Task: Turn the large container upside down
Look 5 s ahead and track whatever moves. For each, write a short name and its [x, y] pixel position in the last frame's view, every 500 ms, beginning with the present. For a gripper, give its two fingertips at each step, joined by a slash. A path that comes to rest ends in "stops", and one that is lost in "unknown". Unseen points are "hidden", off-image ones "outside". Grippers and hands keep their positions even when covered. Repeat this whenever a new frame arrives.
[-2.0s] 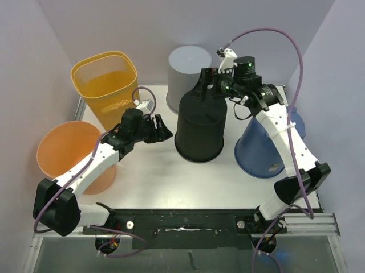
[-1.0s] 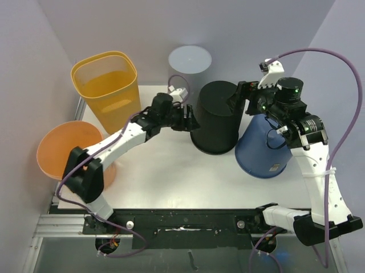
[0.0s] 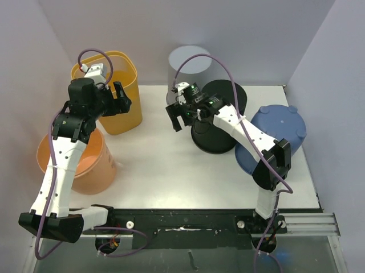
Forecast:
black round bin: [218, 117] [252, 89] [241, 91] [240, 90] [247, 84] stops
yellow ribbed bin: [109, 93] [109, 93] [109, 93] [109, 93] [109, 93] [109, 93] [109, 93] [129, 103] [148, 113] [174, 125] [207, 139]
blue footed bucket: [270, 142] [270, 142] [270, 142] [270, 142] [270, 142] [270, 142] [270, 142] [270, 142] [270, 142] [276, 143] [293, 146]
robot's left gripper: [114, 103]/[131, 101] [124, 104]/[139, 104] [125, 105]/[141, 105] [127, 102]/[142, 101] [125, 89]/[141, 87] [119, 65]/[136, 64] [128, 77]/[141, 77] [141, 79]/[144, 79] [167, 97]/[168, 97] [199, 114]/[200, 114] [193, 118]/[193, 118]
robot's right gripper: [175, 127]/[192, 118] [199, 111]/[219, 108] [188, 113]/[207, 109] [206, 104]/[224, 102] [208, 104]/[226, 101] [197, 107]/[216, 104] [195, 113]/[214, 110] [198, 114]/[217, 112] [202, 112]/[222, 110] [231, 96]/[253, 98] [237, 94]/[260, 96]

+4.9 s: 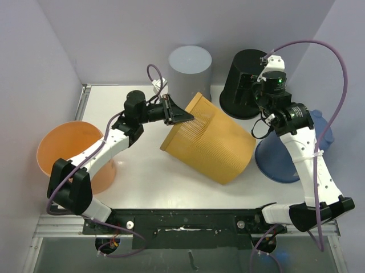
yellow ribbed bin: [209, 139] [200, 141] [193, 148] [191, 148] [190, 148] [190, 147] [190, 147] [190, 147] [188, 145] [185, 139] [199, 134]
robot's left gripper: [194, 118]/[194, 118] [177, 122]/[184, 122] [160, 122]/[172, 124] [157, 120]/[169, 123] [152, 119]/[165, 122] [145, 115]/[156, 117] [144, 121]/[156, 122] [147, 119]/[157, 120] [149, 123]/[159, 123] [151, 120]/[160, 121] [161, 121]/[170, 121]
robot's right gripper: [237, 92]/[260, 95] [231, 107]/[253, 108] [226, 125]/[247, 130] [222, 146]/[240, 154] [215, 144]/[231, 154] [214, 144]/[230, 154] [214, 145]/[230, 154] [215, 144]/[230, 153] [213, 139]/[227, 147] [207, 127]/[221, 134] [209, 112]/[225, 116]

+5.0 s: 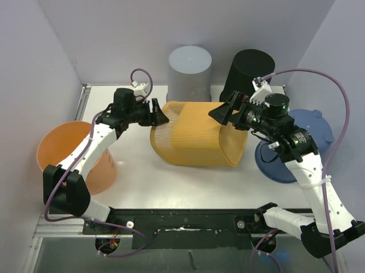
yellow ribbed bin: [199, 134] [213, 137] [221, 140] [221, 140] [221, 140] [221, 140] [221, 140] [221, 140] [221, 140] [221, 140] [225, 140]
orange printed bucket: [76, 157] [76, 157] [76, 157] [76, 157] [76, 157] [76, 157] [94, 147] [141, 119] [152, 119] [157, 129] [158, 130]
robot's left gripper: [160, 121]/[169, 121] [180, 128]/[188, 129] [183, 127]/[191, 128] [148, 100]/[160, 102] [109, 121]/[125, 119] [88, 138]/[103, 133] [113, 138]/[113, 138] [150, 104]/[150, 104] [147, 107]/[147, 107] [136, 122]/[143, 117] [121, 118]/[134, 112]
robot's right gripper: [209, 113]/[224, 117] [205, 101]/[221, 103] [202, 100]/[219, 102] [216, 95]/[236, 97] [221, 94]/[242, 96] [222, 92]/[243, 95] [224, 91]/[246, 94] [231, 93]/[253, 97] [234, 94]/[257, 98] [206, 100]/[227, 97] [166, 117]/[186, 109]

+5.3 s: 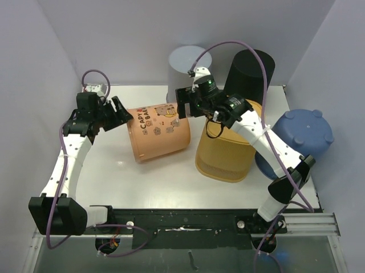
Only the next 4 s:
yellow ribbed bin: [230, 140] [237, 139] stops
orange printed bucket: [158, 132] [156, 134] [154, 133] [154, 133] [155, 129] [165, 128] stops
robot's left gripper: [122, 121]/[132, 117] [127, 120]/[128, 120] [126, 121]/[127, 121] [125, 120]/[127, 119] [124, 118]/[125, 117] [140, 133]/[140, 133] [138, 137]/[138, 137] [118, 110]/[130, 106] [107, 113]/[120, 106]
robot's right gripper: [179, 111]/[199, 106] [182, 107]/[203, 103] [168, 117]/[187, 112] [167, 117]/[183, 116] [164, 114]/[179, 115] [150, 102]/[164, 99] [147, 108]/[162, 104] [207, 79]/[231, 79] [253, 86]/[277, 93]

